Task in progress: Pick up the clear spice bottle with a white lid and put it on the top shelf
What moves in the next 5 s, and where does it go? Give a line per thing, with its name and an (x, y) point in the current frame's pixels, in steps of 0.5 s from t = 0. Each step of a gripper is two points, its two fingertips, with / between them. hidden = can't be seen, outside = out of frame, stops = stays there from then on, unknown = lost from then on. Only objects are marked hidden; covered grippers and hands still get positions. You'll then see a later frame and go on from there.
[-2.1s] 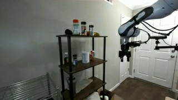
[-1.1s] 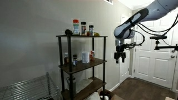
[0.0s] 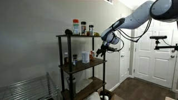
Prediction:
gripper: (101, 57)/(97, 57) (99, 57)/(95, 57) (98, 57)/(94, 57) (97, 56)/(93, 57) (97, 55)/(92, 56) (97, 54)/(92, 54) (97, 54)/(92, 55) (96, 54)/(91, 55) (95, 53)/(90, 54) stops

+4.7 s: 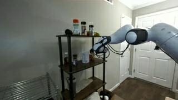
clear spice bottle with white lid: (93, 56) (93, 56) (93, 56) (93, 56) (93, 56) (93, 56) (94, 57) (96, 58) (97, 59) (99, 60) (102, 59)
gripper: (95, 53)/(91, 53) (96, 53)/(91, 53) (96, 53)/(91, 53) (95, 53)/(90, 54) (94, 54)/(91, 54) (94, 54)/(92, 54) (95, 54)/(92, 54) (96, 55)/(93, 55) (98, 56)/(95, 56) (99, 57)/(96, 57) (101, 56)/(99, 57)

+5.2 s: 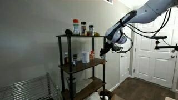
clear spice bottle with white lid: (103, 59) (106, 55) (107, 48) (105, 41) (104, 36) (104, 35) (103, 34) (101, 30) (100, 27) (98, 27) (97, 27)
gripper: (102, 56)/(100, 56) (105, 51)/(103, 51) (106, 45)/(104, 45) (105, 38)/(102, 38) (104, 32)/(101, 31) (104, 32)/(102, 31) (104, 31)/(101, 30) (101, 26)/(98, 25) (101, 24)/(98, 23) (98, 24)/(96, 24) (99, 24)/(96, 23)

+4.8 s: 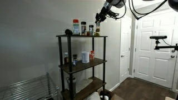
clear spice bottle with white lid: (98, 27) (97, 28) (96, 29) (97, 29) stops
gripper: (98, 24)/(96, 23) (98, 25)/(96, 24) (97, 27)/(94, 26) (98, 27)/(95, 26) (98, 28)/(95, 27) (99, 29)/(96, 28) (100, 28)/(95, 27) (101, 26)/(95, 25) (103, 25)/(97, 23) (105, 27)/(99, 25) (107, 33)/(101, 31)

